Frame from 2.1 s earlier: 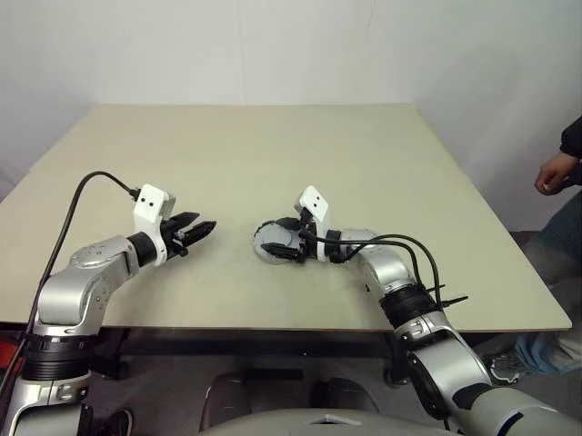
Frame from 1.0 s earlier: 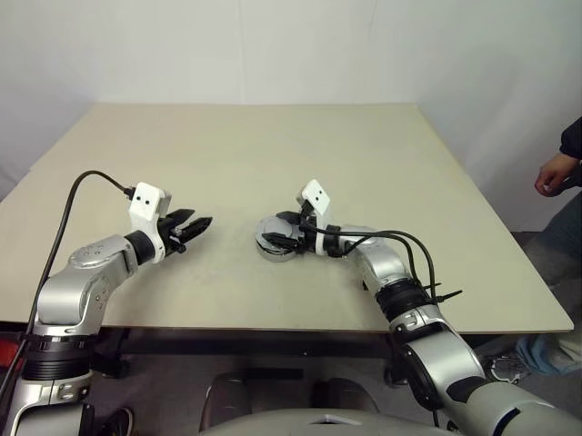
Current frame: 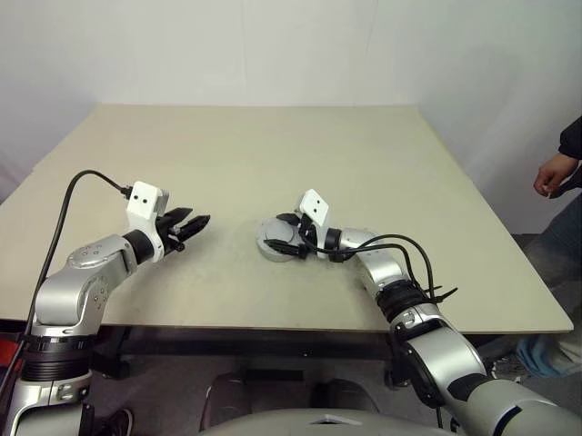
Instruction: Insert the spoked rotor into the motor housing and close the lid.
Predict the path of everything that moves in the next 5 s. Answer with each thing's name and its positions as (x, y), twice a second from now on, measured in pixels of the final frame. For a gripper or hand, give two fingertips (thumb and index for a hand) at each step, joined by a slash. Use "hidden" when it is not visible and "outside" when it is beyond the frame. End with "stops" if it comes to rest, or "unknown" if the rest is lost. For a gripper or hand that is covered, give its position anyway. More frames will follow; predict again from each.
left gripper: (193, 209)/(210, 216) (237, 206)/(247, 208) (271, 215)/(276, 212) (263, 238)/(266, 235) (266, 238)/(270, 236) (267, 237)/(271, 235) (268, 236)/(272, 233) (266, 236)/(271, 233) (262, 237)/(266, 234) (257, 239)/(261, 235) (255, 240)/(259, 236)
right gripper: (276, 216)/(263, 241) (276, 217)/(264, 241) (276, 217)/(265, 241) (277, 217)/(266, 241) (278, 217)/(267, 242) (294, 217)/(286, 230) (309, 217)/(305, 219) (318, 228)/(311, 222) (300, 234)/(291, 222) (281, 239)/(270, 222) (279, 238)/(270, 227)
human hand: (548, 191)/(545, 195) (549, 191)/(546, 196) (550, 192)/(547, 197) (553, 193)/(550, 199) (548, 192)/(545, 197) (556, 193)/(553, 199) (564, 195)/(561, 200) (567, 195)/(564, 201) (565, 193)/(561, 198) stops

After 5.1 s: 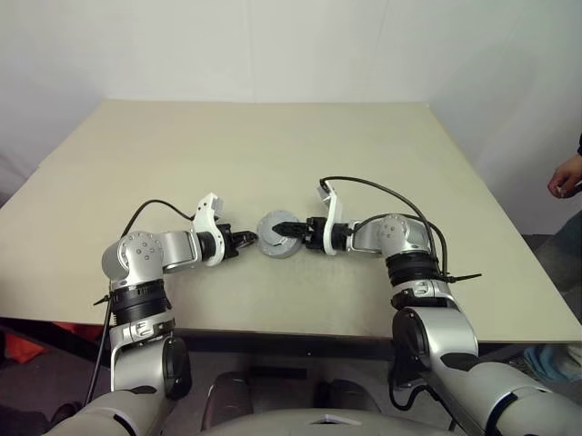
round gray motor housing: (280, 235) (281, 225) (260, 175) (263, 171) (265, 165) (266, 160) (265, 160) (265, 159) (260, 160) (247, 161) (235, 163)
round gray lid: (279, 231) (280, 221) (260, 170) (263, 165) (264, 159) (266, 154) (264, 154) (264, 153) (259, 153) (247, 155) (234, 157)
left gripper: (255, 240)/(258, 236) (252, 202)/(256, 196) (230, 176)/(234, 169) (225, 176)/(227, 163) (233, 178)/(234, 161) (242, 181)/(242, 158) (249, 180)/(250, 152) (255, 178)/(257, 149) (253, 178)/(255, 149) (241, 179)/(243, 151) (229, 180)/(231, 154)
right gripper: (279, 237)/(271, 228) (282, 227)/(275, 213) (265, 183)/(257, 162) (267, 179)/(260, 157) (269, 174)/(262, 151) (270, 169)/(263, 144) (269, 169)/(261, 144) (269, 168)/(262, 143) (272, 166)/(264, 142) (280, 164)/(269, 139) (287, 163)/(275, 136)
human hand: (562, 192)/(557, 197) (564, 191)/(559, 195) (560, 183)/(555, 189) (561, 184)/(557, 189) (561, 185)/(557, 190) (561, 185)/(557, 191) (561, 185)/(556, 192) (560, 185)/(555, 192) (558, 185)/(553, 191) (556, 183)/(550, 189) (553, 182)/(547, 187)

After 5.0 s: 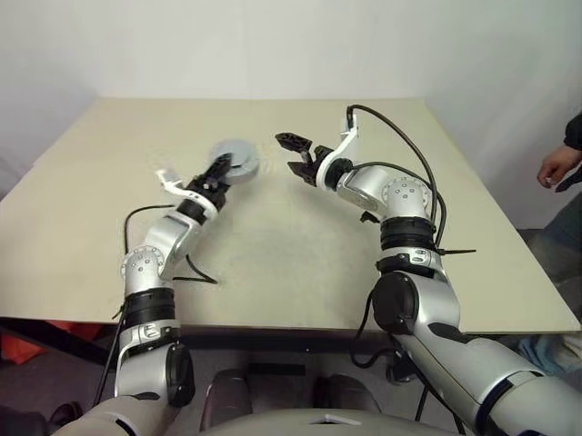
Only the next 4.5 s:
round gray motor housing: (235, 163) (156, 191) (148, 213) (149, 215) (150, 216) (156, 218) (162, 219) stops
round gray lid: (234, 157) (155, 185) (147, 211) (148, 212) (149, 213) (155, 213) (160, 214) stops
left gripper: (229, 180)/(231, 154) (158, 202)/(154, 180) (150, 223)/(145, 203) (150, 224)/(145, 203) (158, 226)/(155, 205) (198, 231)/(201, 206) (238, 236)/(246, 208) (240, 220)/(263, 221) (249, 217)/(273, 229) (247, 217)/(272, 230)
right gripper: (287, 163)/(275, 136) (295, 165)/(282, 139) (294, 173)/(281, 146) (294, 173)/(282, 147) (295, 174)/(281, 150) (295, 174)/(279, 153) (295, 175)/(277, 156) (334, 186)/(319, 190) (344, 216)/(338, 234) (342, 222)/(338, 243)
human hand: (553, 182)/(547, 187) (549, 205)/(540, 209) outside outside outside outside outside outside outside outside

